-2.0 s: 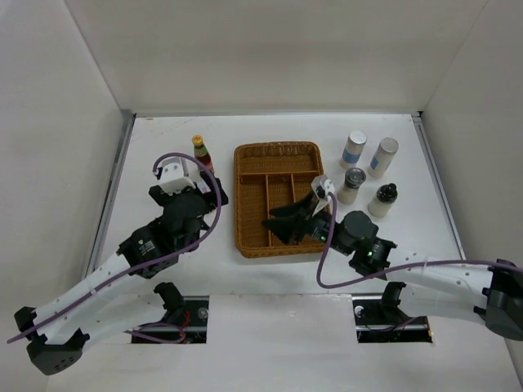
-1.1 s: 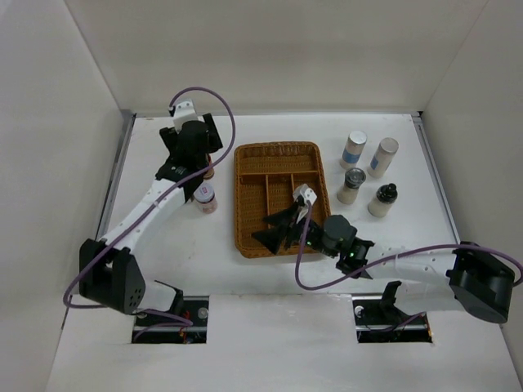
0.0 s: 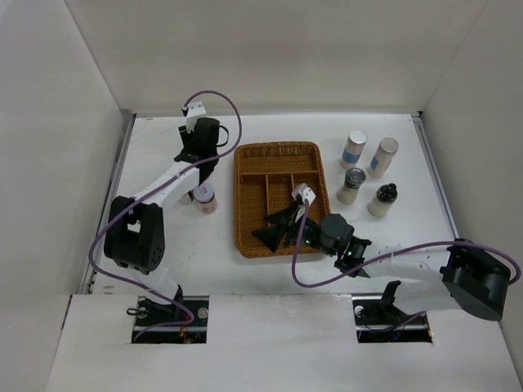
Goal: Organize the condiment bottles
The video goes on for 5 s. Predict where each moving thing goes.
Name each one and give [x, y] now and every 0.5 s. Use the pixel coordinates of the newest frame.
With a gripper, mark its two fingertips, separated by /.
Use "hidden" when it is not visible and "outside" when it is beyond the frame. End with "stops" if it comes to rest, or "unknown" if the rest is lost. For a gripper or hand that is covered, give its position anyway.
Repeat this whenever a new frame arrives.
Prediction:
grinder with dark gray lid: [351, 185] [351, 185] [351, 185] [351, 185] [351, 185] [351, 185] [351, 185] [351, 185] [302, 130] [284, 154] [284, 156]
robot's left gripper: [192, 144]/[202, 142] [208, 125]/[219, 123] [247, 123]/[257, 123] [247, 140]/[259, 140] [235, 134]/[266, 131] [250, 179]/[259, 179] [262, 208]/[280, 214] [260, 206]/[280, 213] [248, 205]/[268, 209] [242, 203]/[262, 205] [242, 204]/[262, 205]
robot's right gripper: [252, 231]/[263, 218] [259, 224]/[270, 212] [301, 193]/[308, 190] [302, 191]/[313, 188] [311, 185]/[324, 185] [341, 156]/[363, 163] [341, 165]/[368, 172] [346, 174]/[366, 178] [299, 115]/[320, 117] [277, 148]/[295, 147] [281, 136]/[308, 136]

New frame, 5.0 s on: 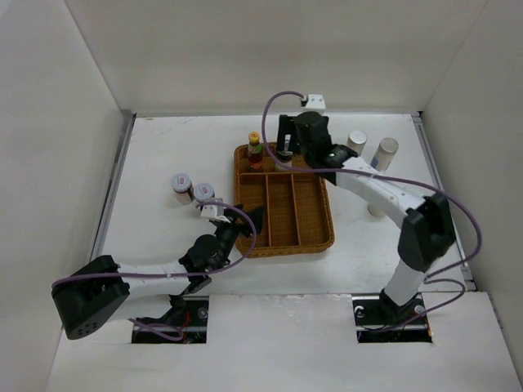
silver-capped shaker with wide blue label: [353, 150] [353, 150] [352, 150] [335, 143] [305, 149] [305, 152] stops
robot's left gripper: [242, 204]/[262, 205] [242, 204]/[263, 206] [242, 204]/[262, 206] [241, 204]/[261, 206] [241, 204]/[261, 205] [239, 203]/[259, 204] [233, 193]/[256, 191] [188, 191]/[216, 183] [194, 200]/[218, 194] [196, 196]/[214, 191] [218, 171]/[238, 168]
robot's right gripper: [282, 136]/[308, 136] [346, 127]/[372, 134] [350, 136]/[366, 140] [327, 119]/[346, 122] [300, 141]/[318, 140] [297, 140]/[320, 140] [331, 138]/[334, 139] [311, 181]/[333, 182] [306, 181]/[326, 181] [302, 184]/[322, 184] [301, 184]/[322, 184]

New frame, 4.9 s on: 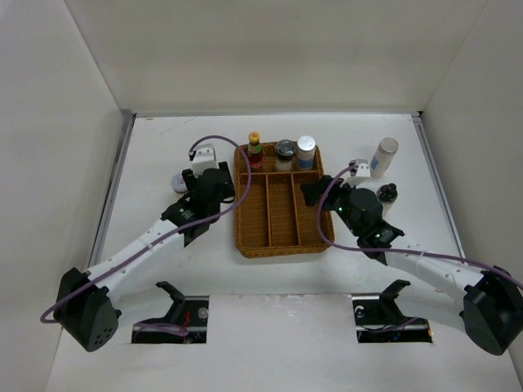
dark brown jar with white lid: [183, 189] [183, 189] [183, 189] hidden hidden hidden hidden hidden [251, 218] stops
robot's left gripper: [205, 183]/[225, 179] [239, 181]/[258, 180] [244, 183]/[264, 183] [201, 166]/[229, 157] [166, 187]/[190, 174] [176, 190]/[192, 180] [219, 194]/[239, 192] [242, 210]/[261, 212] [237, 209]/[266, 212] [222, 199]/[251, 197] [215, 201]/[243, 197]
robot's right gripper: [302, 184]/[322, 184] [302, 183]/[323, 183] [302, 182]/[323, 183] [303, 182]/[324, 183] [301, 184]/[323, 185] [299, 185]/[321, 186] [299, 185]/[321, 186] [315, 179]/[328, 180] [373, 136]/[398, 149] [375, 140]/[400, 151] [377, 145]/[395, 152]

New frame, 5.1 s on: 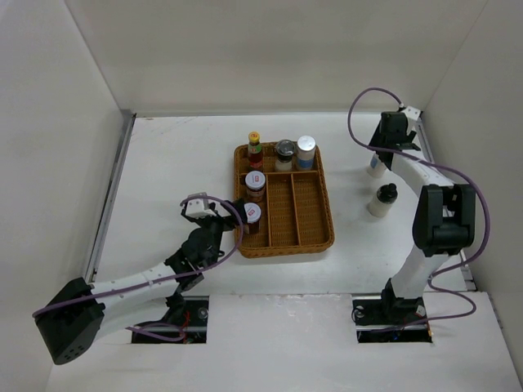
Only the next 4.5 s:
white shaker with small blue label: [382, 158] [323, 164] [294, 174] [286, 179] [280, 181] stops
white bottle with black cap: [382, 200] [382, 200] [382, 200] [382, 200] [379, 198] [365, 189] [340, 178] [306, 179] stops
robot's left gripper: [213, 202]/[241, 197] [203, 206]/[230, 196] [201, 209]/[227, 199] [203, 209]/[228, 199] [204, 209]/[230, 199] [205, 210]/[231, 201] [205, 211]/[231, 202] [205, 211]/[231, 201] [203, 210]/[229, 200] [193, 209]/[218, 197]
robot's right gripper: [379, 144]/[396, 151] [334, 146]/[354, 149] [275, 172]/[293, 169] [269, 168]/[296, 163] [380, 165]/[406, 181] [374, 188]/[394, 198] [334, 164]/[354, 169] [301, 170]/[321, 172] [296, 171]/[320, 173] [345, 162]/[368, 174]

